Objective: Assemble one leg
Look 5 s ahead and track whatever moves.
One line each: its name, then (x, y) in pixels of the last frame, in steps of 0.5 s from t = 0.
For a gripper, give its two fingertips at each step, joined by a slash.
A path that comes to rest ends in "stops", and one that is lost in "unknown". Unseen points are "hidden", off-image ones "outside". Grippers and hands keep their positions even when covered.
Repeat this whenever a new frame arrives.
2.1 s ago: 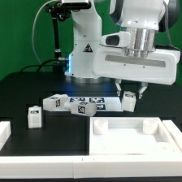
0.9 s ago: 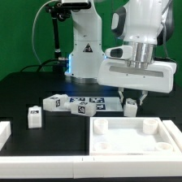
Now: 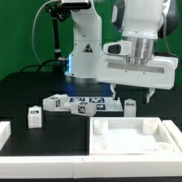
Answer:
white table leg with tags: (130, 108) (130, 108) (130, 108) (130, 108) (130, 108) (130, 108) (130, 108) (130, 108) (128, 108) (123, 107) (119, 103)
gripper: (119, 100)/(143, 103) (110, 100)/(136, 103) (118, 94)/(144, 97) (111, 93)/(136, 97) (119, 99)/(145, 105) (115, 102)/(140, 105) (118, 103)/(144, 106) (121, 106)/(146, 107) (110, 109)/(135, 110) (109, 109)/(132, 111) (119, 110)/(120, 110)

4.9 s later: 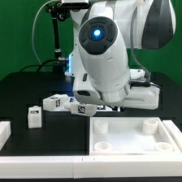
white table leg with tags: (119, 103) hidden hidden (113, 101) (113, 100) (113, 100) (116, 98) (119, 96) (122, 93) (123, 90) (129, 90)
gripper: (117, 110)/(122, 110) (119, 110)/(119, 110) (111, 98)/(126, 99) (108, 98)/(131, 100) (108, 96)/(130, 98) (108, 96)/(130, 98) (112, 96)/(132, 98) (117, 96)/(126, 98) (118, 95)/(128, 96) (117, 89)/(128, 90) (127, 86)/(139, 86)

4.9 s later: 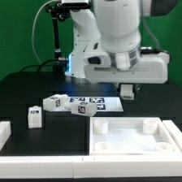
white table leg with tags: (127, 91) (134, 85) (142, 83) (153, 78) (153, 79) (161, 92) (168, 107) (163, 113) (162, 119) (170, 120) (170, 122)
gripper: (124, 90)/(135, 90) (128, 81)/(141, 80) (143, 70)/(157, 68) (146, 68)/(160, 67) (145, 67)/(161, 67) (147, 73)/(163, 73) (162, 91)/(179, 91) (153, 101)/(170, 101) (155, 106)/(171, 106) (162, 108)/(178, 108) (164, 110)/(179, 109)

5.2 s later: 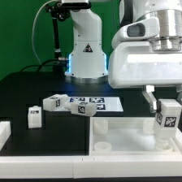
white table leg with tags: (167, 123) (167, 127) (165, 129) (165, 129) (163, 130) stops
gripper: (160, 111)/(175, 110) (159, 115)/(175, 114) (157, 119)/(173, 119) (158, 120)/(174, 119) (149, 120)/outside (149, 120)/outside (148, 120)/outside (141, 112)/(179, 109) (145, 119)/outside (149, 122)/(174, 121) (154, 121)/(171, 123)

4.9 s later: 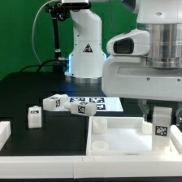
white table leg with tags: (162, 130) (169, 129) (170, 129) (171, 129) (170, 128) (171, 128) (171, 128) (172, 127) (172, 129) (171, 129) (171, 129)
white square tabletop: (130, 137) (136, 138) stops
gripper: (153, 121)/(171, 123) (159, 119)/(174, 124) (166, 116)/(174, 121) (165, 114)/(177, 122) (158, 110)/outside (154, 115)/outside (158, 117)/outside (164, 118)/(178, 122) (167, 118)/(172, 123) (161, 117)/(179, 127) (163, 117)/outside

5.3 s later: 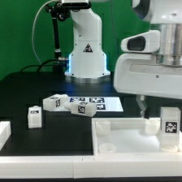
gripper: (152, 118)/outside (156, 121)/(178, 123) (161, 121)/(176, 124) (163, 122)/(168, 127) (162, 119)/(173, 126) (158, 117)/outside (157, 122)/outside (165, 123)/(180, 127) (161, 123)/(170, 128) (165, 122)/(169, 126) (161, 121)/outside

